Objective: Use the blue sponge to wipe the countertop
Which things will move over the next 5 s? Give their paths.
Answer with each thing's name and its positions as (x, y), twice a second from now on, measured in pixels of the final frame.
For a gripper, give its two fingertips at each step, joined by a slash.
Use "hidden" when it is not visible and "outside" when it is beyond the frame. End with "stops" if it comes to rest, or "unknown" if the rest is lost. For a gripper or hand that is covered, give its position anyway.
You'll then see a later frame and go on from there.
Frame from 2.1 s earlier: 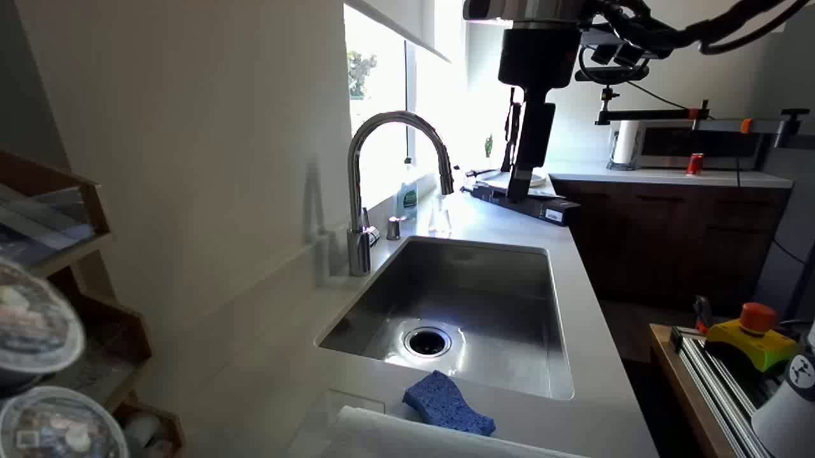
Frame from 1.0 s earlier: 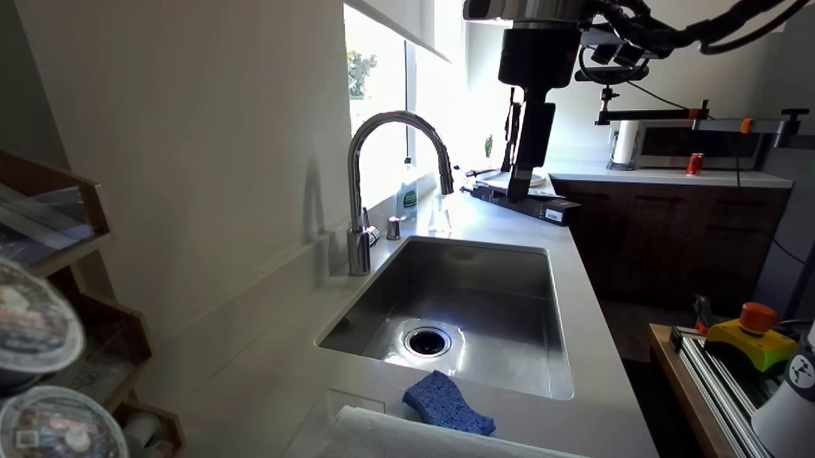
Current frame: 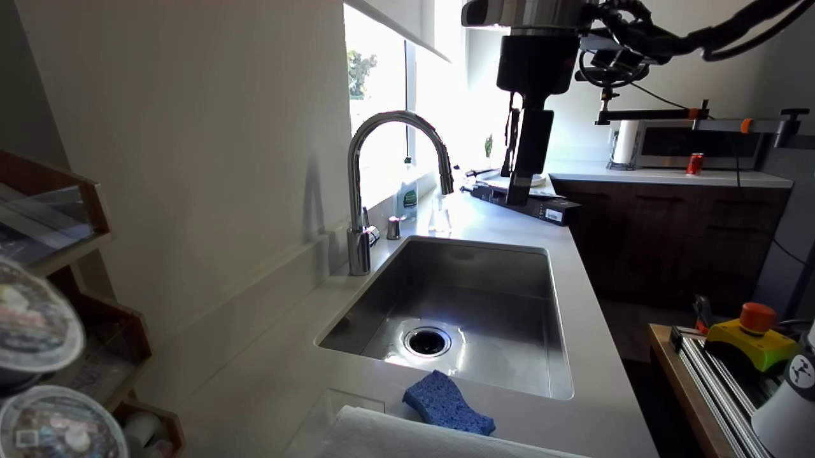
gripper: (507, 177)/(515, 204) (498, 207)/(495, 238) (506, 262)/(505, 299) (509, 276)/(510, 317) (514, 300)/(514, 347) (510, 332)/(508, 383) (501, 356)/(492, 407) (500, 357)/(490, 408) (500, 357)/(490, 408) (473, 346)/(453, 391) (452, 361)/(426, 408)

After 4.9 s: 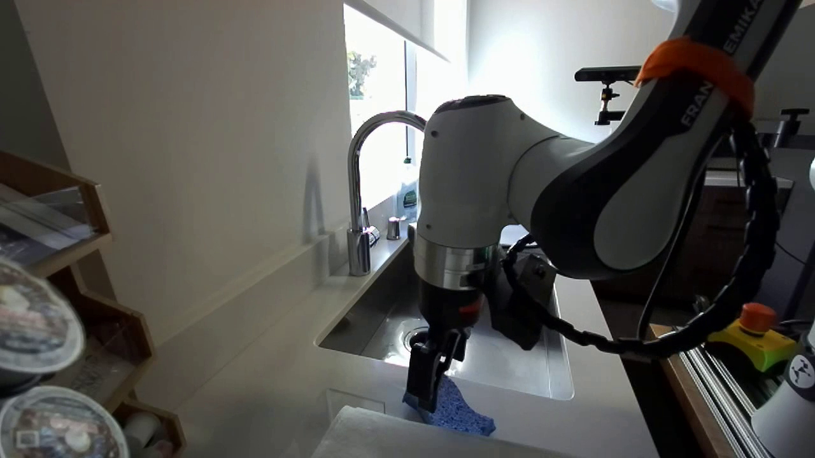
gripper: (454, 358)/(429, 404) (445, 378)/(416, 428) (432, 395)/(413, 424) (425, 402)/(415, 417) (430, 367)/(395, 403) (447, 369)/(409, 412) (454, 375)/(420, 420) (446, 385)/(416, 422) (437, 393)/(415, 418) (428, 395)/(411, 413) (428, 361)/(388, 394)

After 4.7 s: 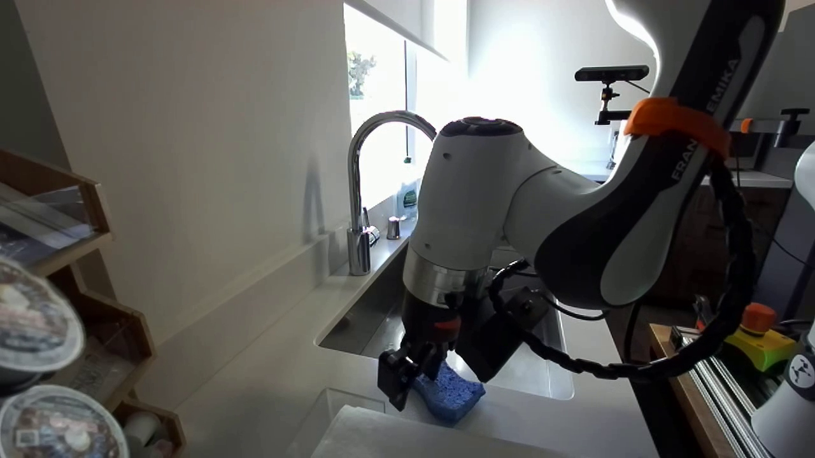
gripper: (427, 378)/(399, 404) (429, 359)/(388, 392) (453, 377)/(417, 417) (453, 361)/(417, 396) (468, 358)/(432, 393) (477, 356)/(441, 390) (476, 352)/(440, 384) (475, 354)/(438, 385) (473, 359)/(434, 389) (472, 364)/(432, 394) (464, 368)/(428, 395)

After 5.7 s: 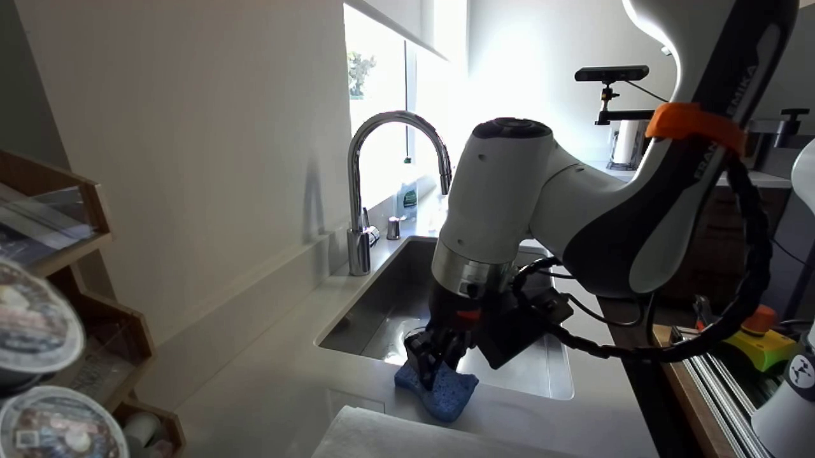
blue sponge: (436, 388) (427, 391) (417, 387) (404, 378) (405, 383) (420, 400) (434, 409) (445, 408) (456, 407) (448, 394) (426, 372)
gripper: (446, 370)/(426, 383) (436, 375)/(420, 385) (428, 374)/(412, 384) (410, 360)/(393, 369) (405, 366)/(390, 376) (417, 393)/(403, 406) (447, 412)/(435, 428) (466, 417)/(454, 434) (470, 410)/(458, 425) (464, 372)/(451, 382) (440, 356)/(427, 365)

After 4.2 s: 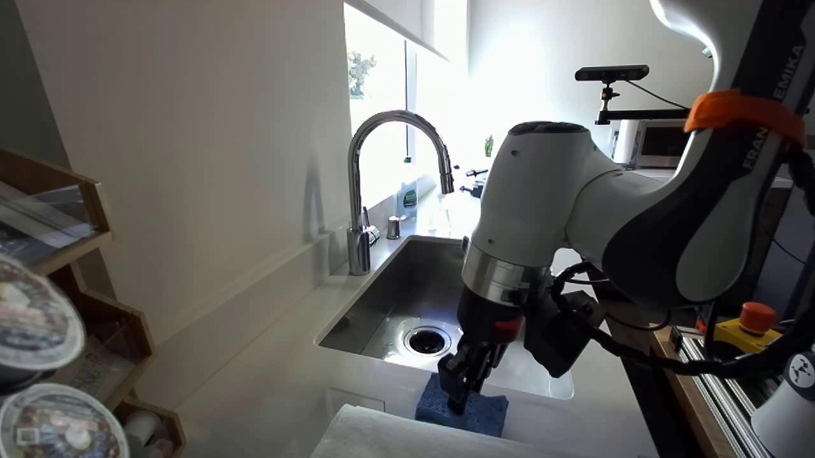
blue sponge: (461, 407) (439, 385) (417, 363) (391, 353) (365, 345) (340, 337) (346, 328) (332, 337) (316, 349) (300, 361) (312, 373)
gripper: (469, 396)/(456, 408) (457, 365)/(443, 374) (426, 351)/(413, 360) (390, 348)/(376, 356) (367, 339)/(353, 346) (351, 326)/(336, 333) (358, 316)/(343, 321) (351, 314)/(336, 319) (327, 311)/(312, 315) (315, 343)/(299, 351) (317, 352)/(302, 363)

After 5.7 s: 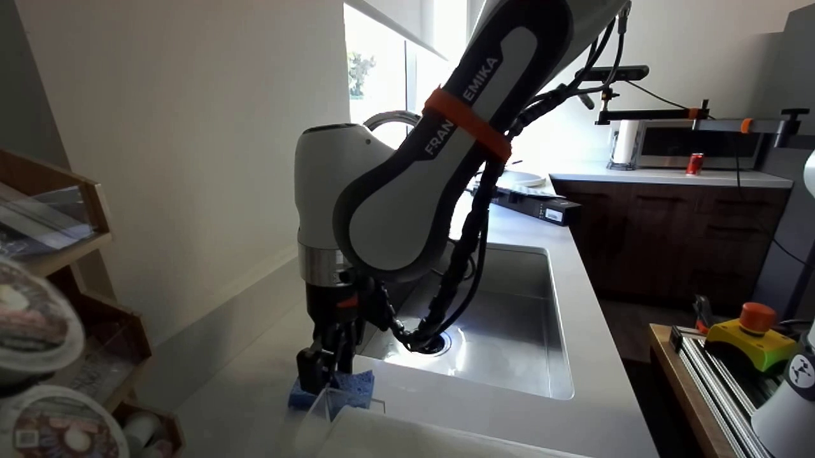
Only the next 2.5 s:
blue sponge: (331, 392) (371, 397) (394, 392) (399, 387) stops
gripper: (343, 376)/(332, 391) (381, 384)/(372, 400) (410, 375)/(401, 391) (406, 354)/(396, 371) (405, 321)/(380, 358) (418, 312)/(391, 353)

